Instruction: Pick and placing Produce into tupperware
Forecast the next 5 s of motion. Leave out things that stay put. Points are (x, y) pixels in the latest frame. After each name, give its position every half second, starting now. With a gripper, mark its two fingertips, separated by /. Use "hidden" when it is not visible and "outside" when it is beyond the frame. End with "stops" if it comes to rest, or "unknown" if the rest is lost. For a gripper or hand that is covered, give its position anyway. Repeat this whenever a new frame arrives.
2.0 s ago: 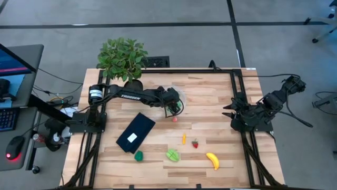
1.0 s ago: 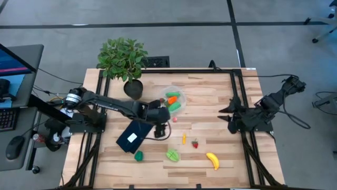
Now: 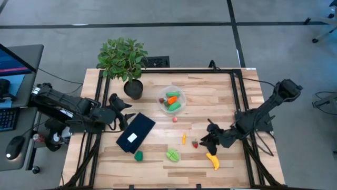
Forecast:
yellow toy banana: (213, 160) (213, 160) (213, 160) (213, 160) (213, 161) (212, 161) (212, 161) (213, 160) (211, 158) (206, 146) (198, 128)
robot's right gripper: (200, 144)/(201, 140) (201, 151)/(203, 148) (215, 165)/(218, 161) (213, 162)/(216, 158) (213, 162)/(217, 157) (211, 163)/(216, 156) (211, 162)/(215, 157) (212, 161)/(215, 157) (210, 159)/(213, 155) (204, 147)/(207, 144) (197, 129)/(200, 126)

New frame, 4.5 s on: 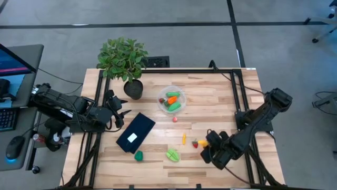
yellow toy banana: (206, 146) (198, 128) (190, 111) (183, 96) (180, 93) (177, 90) (176, 92) (174, 93) (173, 94) (172, 96) (171, 97)
robot's left gripper: (128, 102)/(131, 110) (129, 102)/(132, 110) (129, 102)/(132, 110) (130, 102)/(133, 110) (132, 102)/(136, 109) (137, 102)/(140, 109) (141, 102)/(145, 109) stops
robot's right gripper: (204, 147)/(207, 144) (197, 129)/(200, 126) (186, 111)/(189, 107) (180, 95)/(183, 91) (173, 95)/(175, 91) (174, 92)/(176, 87) (172, 95)/(172, 90) (170, 94)/(171, 89) (172, 96)/(172, 91) (171, 97)/(172, 91) (175, 96)/(176, 90)

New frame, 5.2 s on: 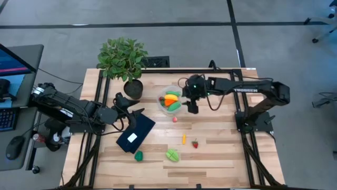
robot's left gripper: (140, 102)/(144, 109) (141, 106)/(144, 114) (136, 131)/(137, 138) (131, 149)/(136, 153) (133, 156)/(139, 158) (135, 154)/(140, 157) (131, 151)/(137, 154) (135, 150)/(142, 153) (135, 149)/(142, 153) (137, 152)/(144, 155) (137, 155)/(144, 159)
robot's right gripper: (182, 104)/(182, 97) (188, 118)/(188, 111) (197, 122)/(198, 116) (201, 120)/(202, 114) (203, 117)/(204, 111) (206, 114)/(206, 108) stops

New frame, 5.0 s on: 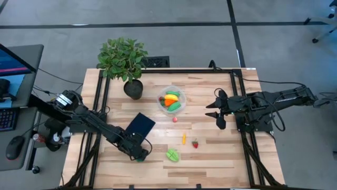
dark green toy bell pepper: (138, 157) (138, 157) (138, 157) hidden hidden hidden hidden hidden hidden (151, 150) (162, 134)
robot's left gripper: (137, 155)/(144, 159) (136, 155)/(143, 159) (137, 154)/(144, 159) (136, 155)/(143, 161) (136, 155)/(143, 160) (135, 154)/(142, 159) (135, 154)/(141, 159) (136, 154)/(141, 159) (138, 156)/(143, 160) (146, 153)/(151, 156) (164, 136)/(167, 138)

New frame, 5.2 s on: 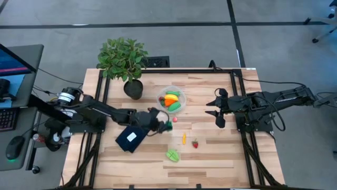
dark green toy bell pepper: (168, 126) (169, 104) (169, 96) (169, 96) (176, 97) (175, 97) (173, 97) stops
robot's left gripper: (168, 126)/(171, 128) (170, 101)/(173, 104) (170, 94)/(174, 99) (167, 93)/(172, 97) (178, 97)/(183, 101) (172, 92)/(178, 96) (170, 94)/(176, 97) (167, 95)/(173, 98) (168, 95)/(174, 99) (167, 95)/(174, 99) (175, 92)/(183, 97)

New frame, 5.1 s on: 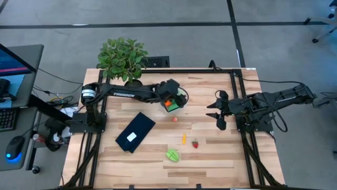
robot's left gripper: (178, 90)/(186, 96) (173, 106)/(178, 115) (152, 106)/(155, 117) (129, 95)/(135, 105) (122, 95)/(128, 104) stops
robot's right gripper: (206, 114)/(207, 108) (207, 116)/(208, 110) (205, 123)/(206, 118) (204, 136)/(205, 131) (201, 147)/(202, 143) (197, 147)/(199, 144) (195, 149)/(199, 144) (193, 146)/(198, 140) stops

